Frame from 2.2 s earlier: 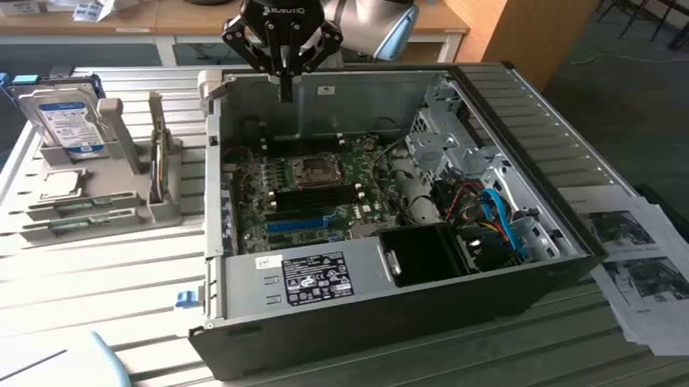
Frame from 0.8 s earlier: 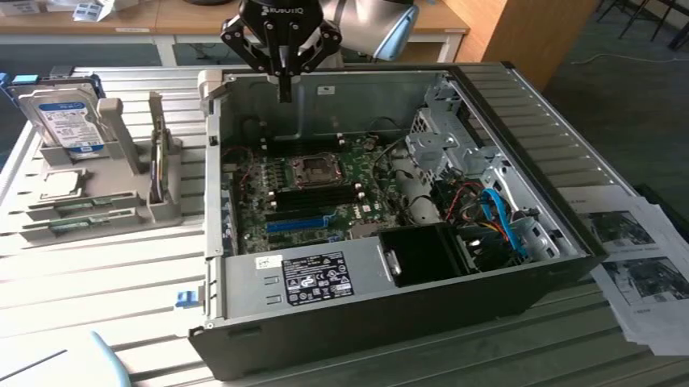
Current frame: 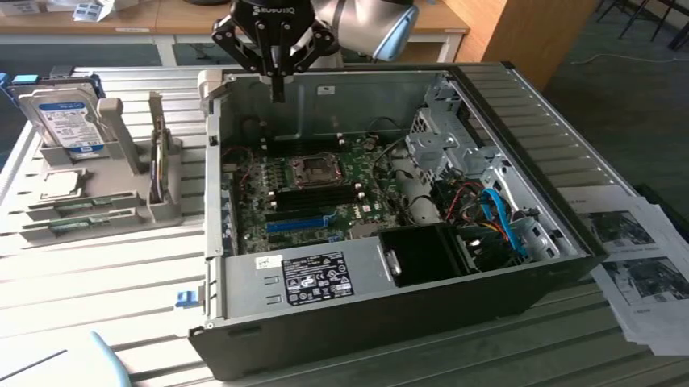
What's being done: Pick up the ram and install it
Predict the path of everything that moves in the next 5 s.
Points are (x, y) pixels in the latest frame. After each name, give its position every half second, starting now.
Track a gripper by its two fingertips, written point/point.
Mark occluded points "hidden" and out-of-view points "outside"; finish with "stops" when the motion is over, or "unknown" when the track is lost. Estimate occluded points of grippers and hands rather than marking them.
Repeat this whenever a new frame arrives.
black robot gripper: (276, 102)/(282, 102) (268, 102)/(274, 102) (259, 103)/(265, 103) (249, 103)/(255, 103) (239, 104)/(246, 103) (230, 104)/(236, 103) (219, 104)/(226, 104) (209, 105)/(215, 104) (195, 106)/(201, 105) (181, 107)/(188, 106) (168, 108)/(175, 106)

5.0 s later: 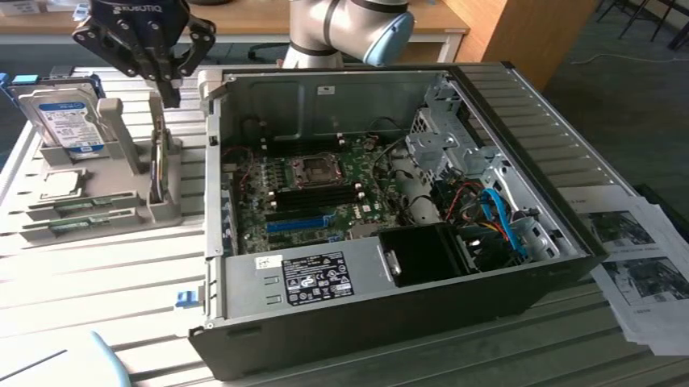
black robot gripper: (168, 108)/(175, 106) (157, 108)/(164, 107) (146, 109)/(153, 108) (135, 109)/(142, 108) (124, 110)/(132, 109) (114, 110)/(121, 109) (103, 111)/(111, 110) (93, 112)/(100, 111) (82, 112)/(89, 111) (72, 113)/(80, 112) (64, 113)/(72, 112)

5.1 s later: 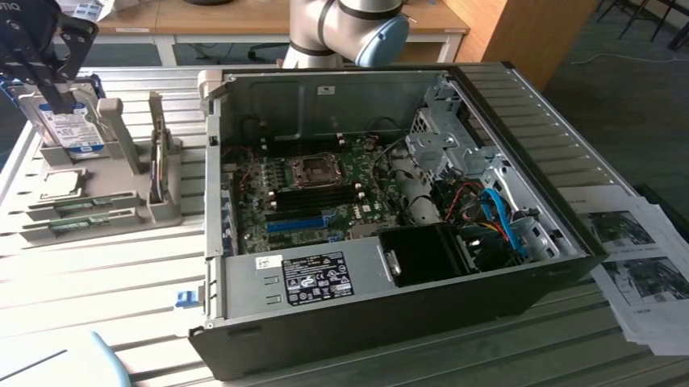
black robot gripper: (62, 113)/(70, 112) (52, 114)/(59, 113) (41, 114)/(48, 113) (29, 115)/(37, 114) (20, 115)/(27, 114) (11, 116)/(18, 115) (3, 116)/(10, 115) stops

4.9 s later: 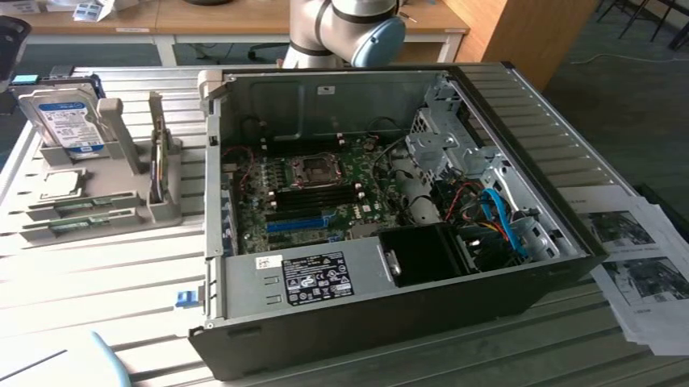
black robot gripper: (4, 113)/(12, 112) (7, 110)/(15, 109) (9, 107)/(17, 106) (11, 105)/(18, 104) (12, 105)/(19, 104) (12, 104)/(20, 103) (13, 104)/(20, 103) (14, 106)/(21, 104) (15, 107)/(22, 106) (16, 108)/(23, 107) (19, 112)/(26, 111)

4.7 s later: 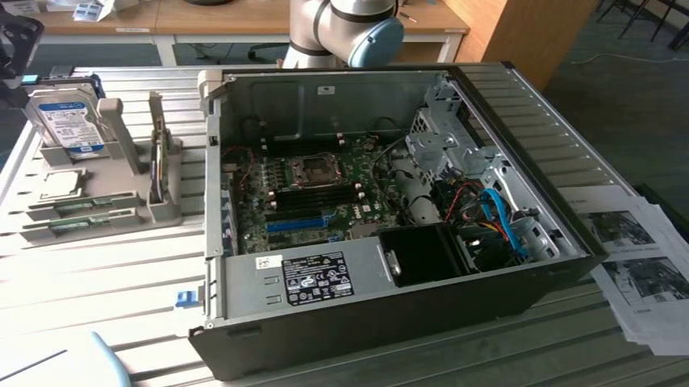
black robot gripper: (16, 109)/(24, 108) (20, 115)/(28, 114) (24, 121)/(32, 120) (28, 127)/(36, 126) (33, 133)/(40, 132) (36, 139)/(43, 138) (40, 144)/(47, 143) (44, 149)/(51, 148) (47, 155)/(54, 154) (50, 158)/(56, 157) (52, 162)/(59, 161)

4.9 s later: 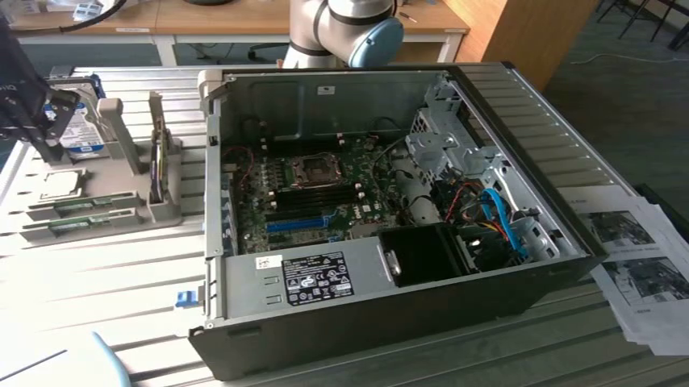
black robot gripper: (52, 161)/(58, 160) (54, 165)/(60, 164) (56, 168)/(62, 167) (57, 171)/(64, 170) (59, 174)/(66, 173) stops

